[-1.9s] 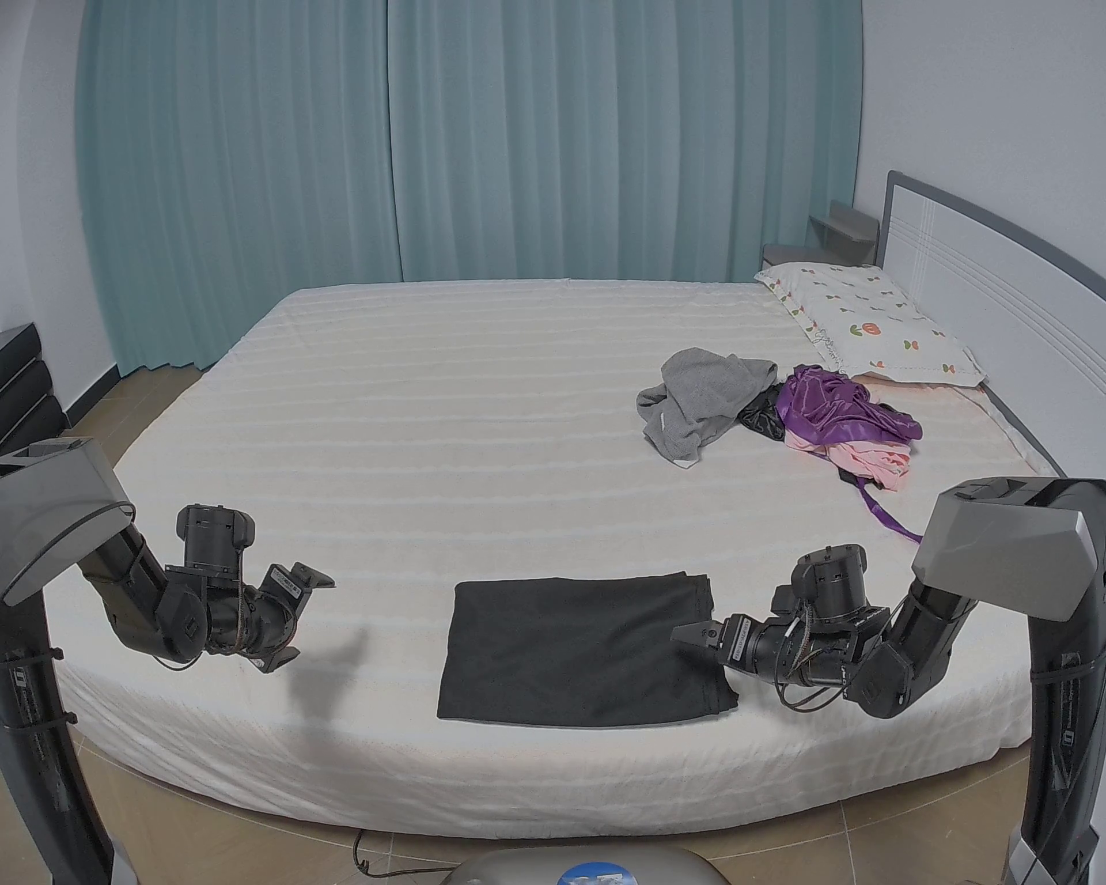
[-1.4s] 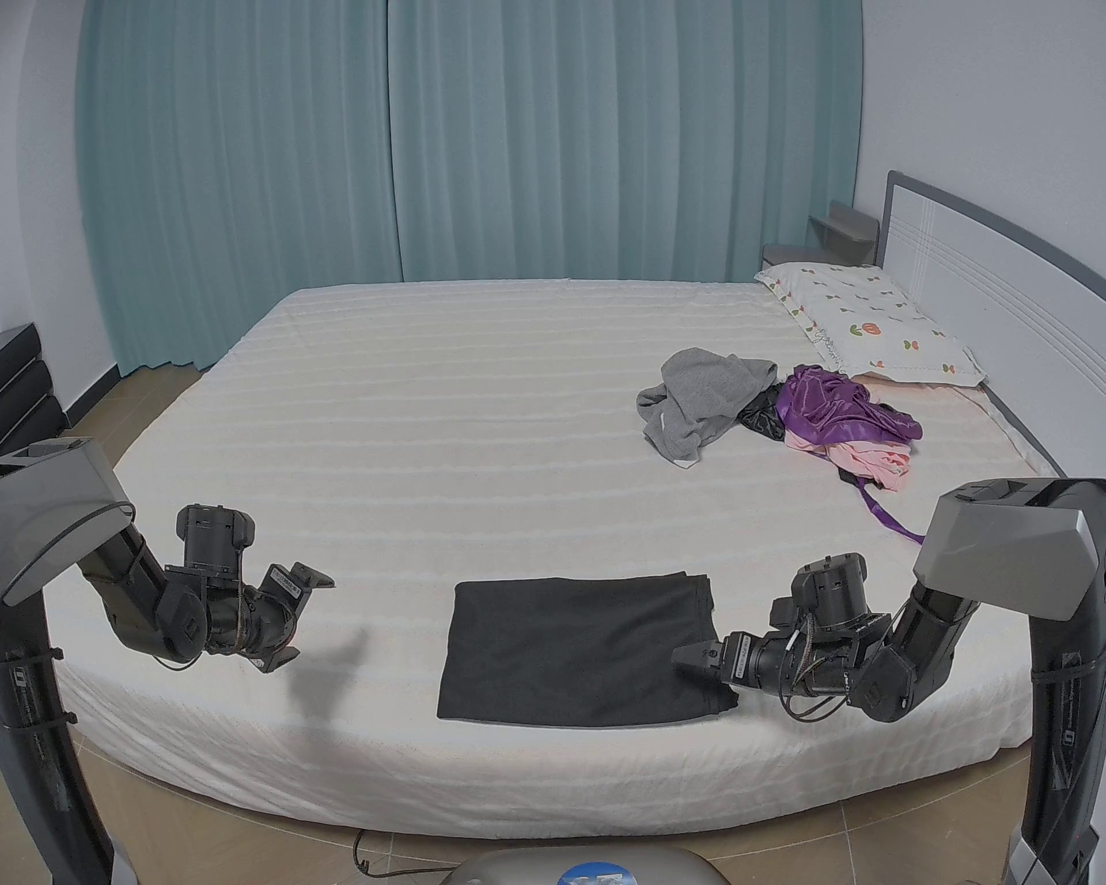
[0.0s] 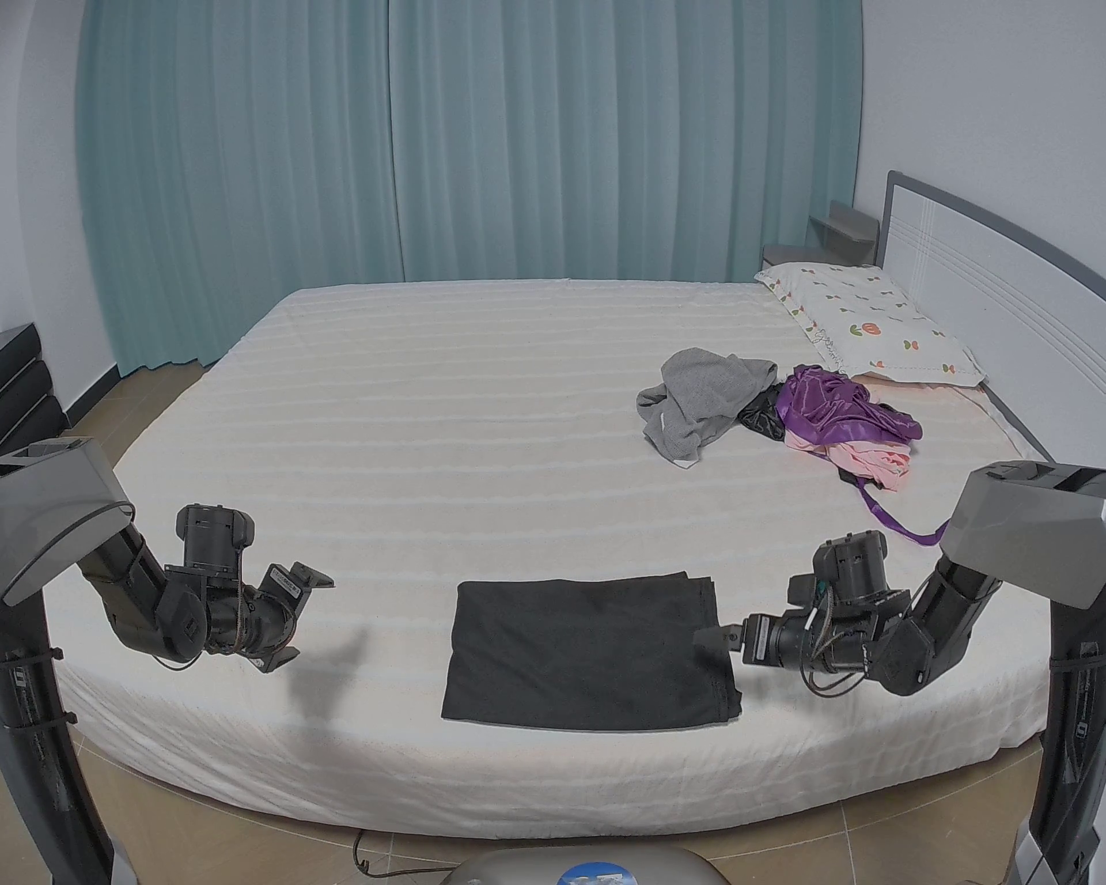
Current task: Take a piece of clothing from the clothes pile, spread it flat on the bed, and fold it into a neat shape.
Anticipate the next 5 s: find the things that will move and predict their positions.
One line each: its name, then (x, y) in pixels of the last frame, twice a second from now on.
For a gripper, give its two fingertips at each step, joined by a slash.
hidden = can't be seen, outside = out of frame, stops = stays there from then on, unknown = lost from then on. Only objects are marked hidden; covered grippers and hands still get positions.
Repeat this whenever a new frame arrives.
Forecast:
black folded garment: (589, 653) (589, 653) (589, 653) (590, 652) (590, 651) (589, 653) (583, 653) (550, 653) (507, 660) (482, 664) (482, 664)
robot's left gripper: (296, 650)/(329, 585) (296, 649)/(329, 585) (296, 650)/(329, 586) (296, 651)/(330, 587) (297, 652)/(331, 588) (297, 651)/(330, 587) (297, 651)/(330, 587) (312, 663)/(349, 599) (316, 670)/(354, 607) (315, 653)/(359, 596) (322, 637)/(378, 603)
robot's right gripper: (698, 639)/(756, 648) (678, 564)/(727, 596) (675, 558)/(721, 589) (705, 566)/(707, 568) (713, 565)/(715, 567) (696, 539)/(737, 583) (736, 549)/(772, 603) (778, 552)/(803, 615) (780, 564)/(802, 627) (778, 577)/(801, 638) (776, 579)/(800, 641)

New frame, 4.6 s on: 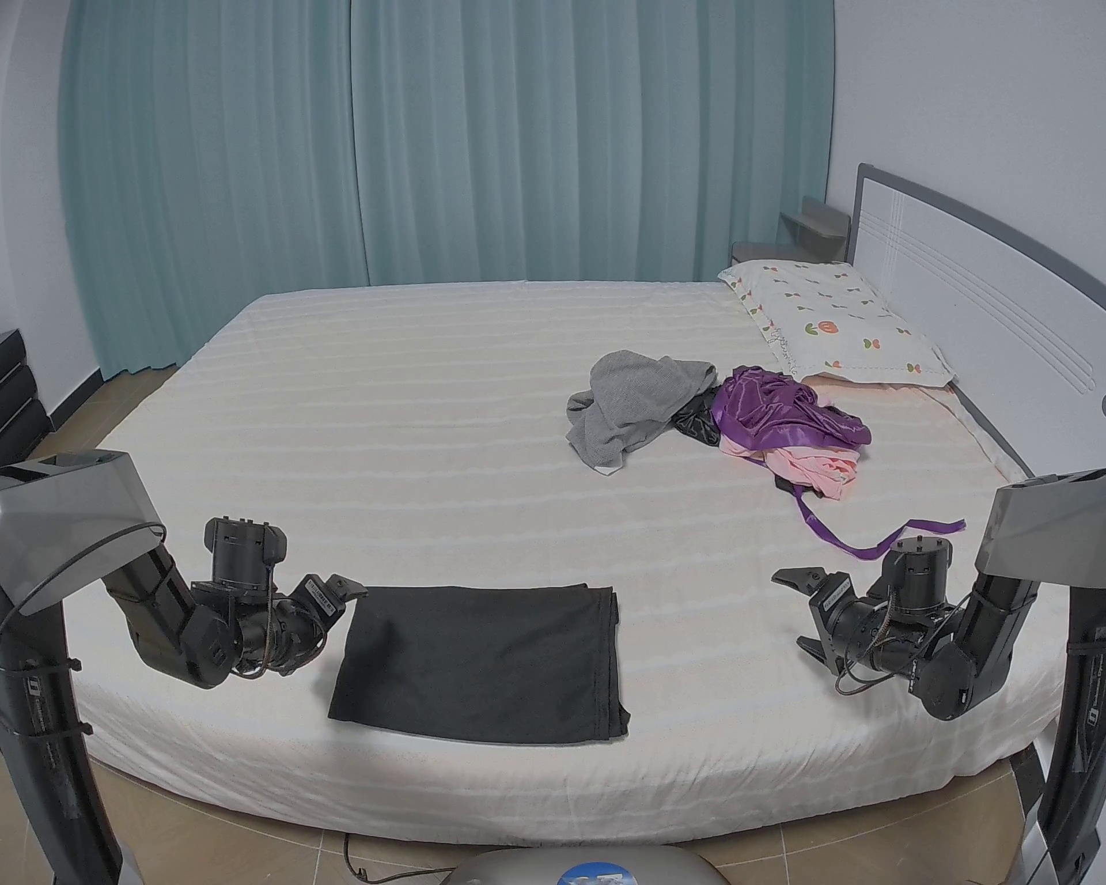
robot's left gripper: (316, 647)/(363, 594) (329, 639)/(384, 607) (340, 648)/(395, 618) (367, 640)/(370, 638) (362, 648)/(366, 646) (362, 648)/(366, 645) (362, 646)/(365, 644) (359, 645)/(363, 642) (351, 642)/(355, 639) (340, 644)/(344, 641) (336, 649)/(339, 646)

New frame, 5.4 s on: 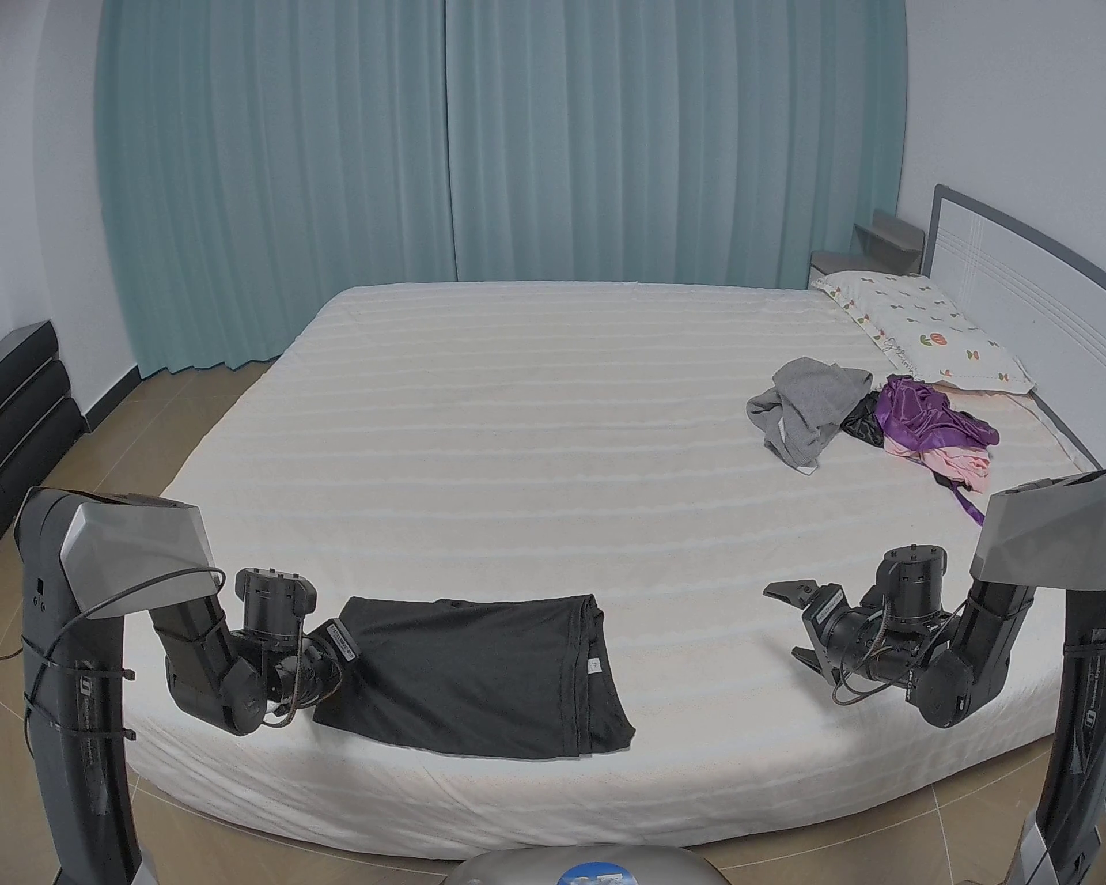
robot's left gripper: (340, 652)/(344, 650) (319, 671)/(367, 635) (314, 661)/(360, 612) (275, 614)/(314, 557) (219, 542)/(261, 478) (112, 513)/(156, 450) outside/(26, 579) outside outside/(7, 687) (30, 720)/(105, 757) (59, 734)/(137, 785)
robot's right gripper: (771, 591)/(798, 649) (771, 592)/(797, 651) (772, 590)/(798, 649) (791, 564)/(815, 627) (896, 493)/(917, 560) (1022, 572)/(1042, 593) (1066, 678)/(1103, 640) (1080, 705)/outside (1072, 701)/outside (1036, 738)/(1099, 694) (1030, 752)/(1092, 706)

